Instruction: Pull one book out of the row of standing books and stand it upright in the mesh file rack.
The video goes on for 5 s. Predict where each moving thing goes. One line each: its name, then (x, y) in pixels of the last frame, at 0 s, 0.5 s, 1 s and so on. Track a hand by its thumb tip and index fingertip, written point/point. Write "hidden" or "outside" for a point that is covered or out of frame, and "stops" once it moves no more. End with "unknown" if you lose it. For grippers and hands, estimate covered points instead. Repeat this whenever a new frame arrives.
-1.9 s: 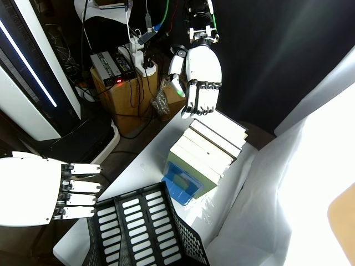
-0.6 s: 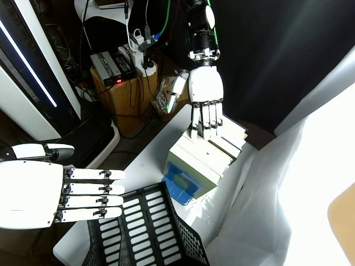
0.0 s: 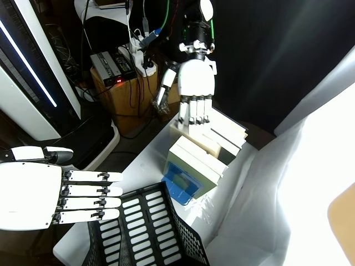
beige hardcover book: (192, 149) (183, 144) (180, 142) stops
left robot hand: (73, 153)/(123, 177) (74, 152)/(124, 176) (73, 153)/(122, 177) (78, 150)/(126, 171) (108, 128)/(147, 137) (131, 118)/(162, 118) (144, 124)/(170, 119) (157, 130)/(178, 120) (163, 127)/(183, 116) (165, 118)/(187, 109) (166, 109)/(191, 101)
right robot hand: (159, 108)/(180, 128) (145, 94)/(162, 120) (139, 89)/(157, 117) (145, 81)/(163, 110) (180, 66)/(210, 86) (202, 59)/(239, 74) (206, 65)/(242, 79) (211, 71)/(245, 84) (213, 72)/(246, 84) (215, 70)/(247, 81) (217, 67)/(247, 78)

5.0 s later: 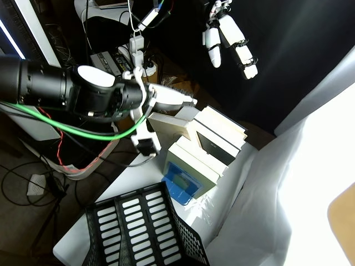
beige hardcover book: (179, 141) (180, 143) (182, 145) (186, 145) (190, 138) (195, 132) (207, 130) (222, 144) (177, 197) (150, 229) (159, 232)
left robot hand: (166, 109)/(191, 101) (158, 121)/(182, 113) (155, 127)/(178, 120) (157, 127)/(178, 120) (159, 119)/(183, 110) (160, 111)/(189, 99) (169, 105)/(206, 93) (181, 108)/(223, 90) (143, 157)/(196, 155) (123, 193)/(177, 200) (138, 199)/(182, 201)
right robot hand: (217, 67)/(247, 78) (218, 65)/(248, 75) (220, 59)/(249, 68) (221, 52)/(250, 61) (221, 51)/(251, 59) (221, 50)/(253, 58) (221, 48)/(255, 56) (221, 49)/(255, 57) (220, 52)/(255, 60) (218, 54)/(253, 63) (216, 57)/(249, 66)

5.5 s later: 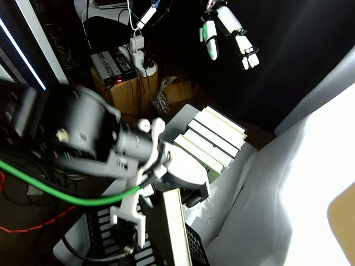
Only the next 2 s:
beige hardcover book: (169, 236) (167, 245) (165, 251) (165, 248) (165, 244)
left robot hand: (153, 206)/(186, 202) (154, 219)/(189, 218) (153, 219)/(191, 220) (139, 164)/(187, 171) (126, 109)/(183, 122)
right robot hand: (214, 60)/(246, 69) (212, 62)/(244, 71) (210, 63)/(243, 73) (206, 60)/(243, 72) (202, 57)/(244, 71)

